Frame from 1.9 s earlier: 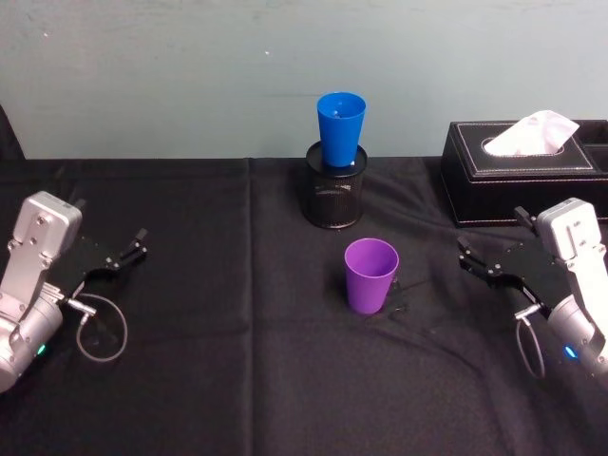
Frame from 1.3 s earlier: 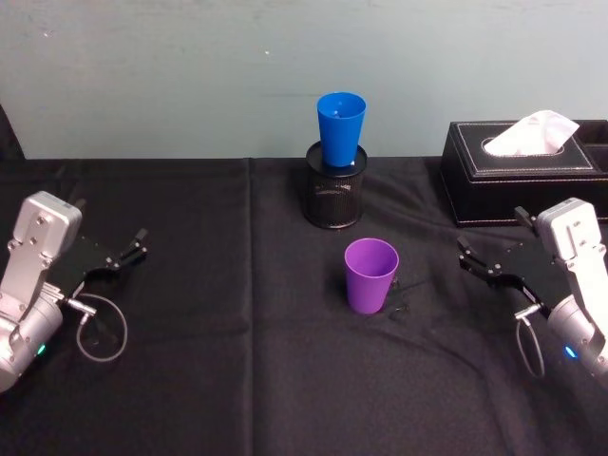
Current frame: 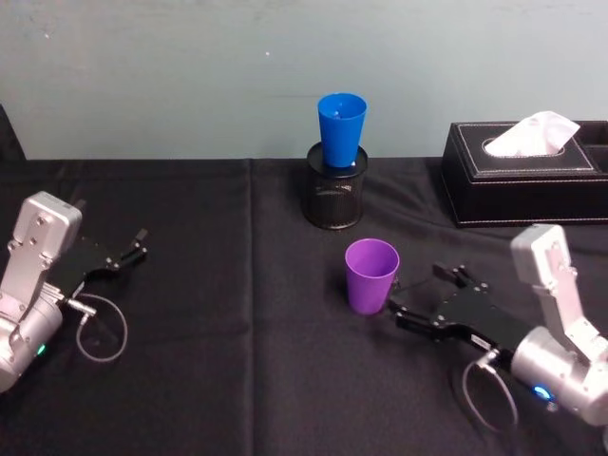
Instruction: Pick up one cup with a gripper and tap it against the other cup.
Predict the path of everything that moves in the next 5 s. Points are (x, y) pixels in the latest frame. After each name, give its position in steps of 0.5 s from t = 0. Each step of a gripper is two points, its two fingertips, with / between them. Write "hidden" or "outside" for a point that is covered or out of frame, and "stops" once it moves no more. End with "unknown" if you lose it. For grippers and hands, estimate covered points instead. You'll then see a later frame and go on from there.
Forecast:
purple plastic cup: (370, 275) (369, 275) (368, 275) (370, 254) (374, 221) (374, 215) stops
robot's right gripper: (391, 301)/(434, 267) (357, 290)/(401, 259) (349, 282)/(387, 257) (352, 267)/(384, 245) (355, 220)/(389, 198) stops

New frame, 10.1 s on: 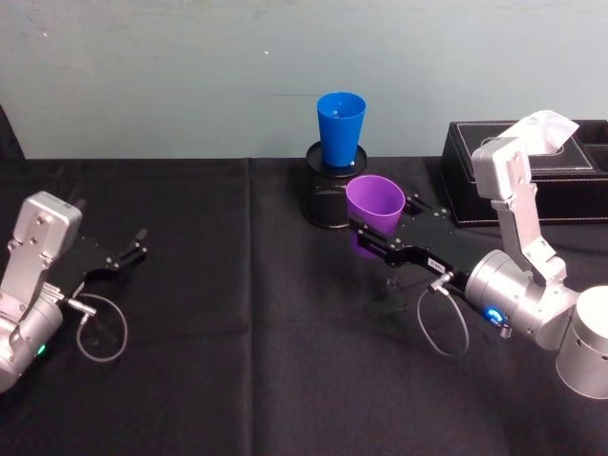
purple plastic cup: (373, 215) (366, 205) (351, 182) (352, 172) (352, 157) stops
robot's right gripper: (354, 220)/(388, 198) (351, 214)/(384, 191) (333, 185)/(366, 166) (334, 172)/(369, 155) (334, 155)/(368, 142) stops

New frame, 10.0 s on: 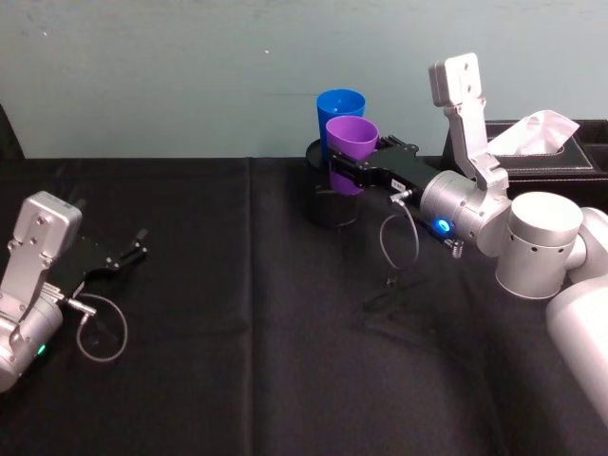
purple plastic cup: (351, 154) (351, 154) (351, 154) (351, 154) (351, 161) (354, 198) (358, 235) (360, 268) (365, 272) stops
robot's right gripper: (332, 151)/(366, 139) (332, 151)/(366, 139) (332, 151)/(366, 139) (332, 151)/(366, 139) (332, 151)/(366, 139) (334, 169)/(369, 156) (339, 237)/(373, 219) (342, 271)/(376, 251) (343, 271)/(389, 245) (379, 219)/(433, 197) (434, 223)/(493, 204)

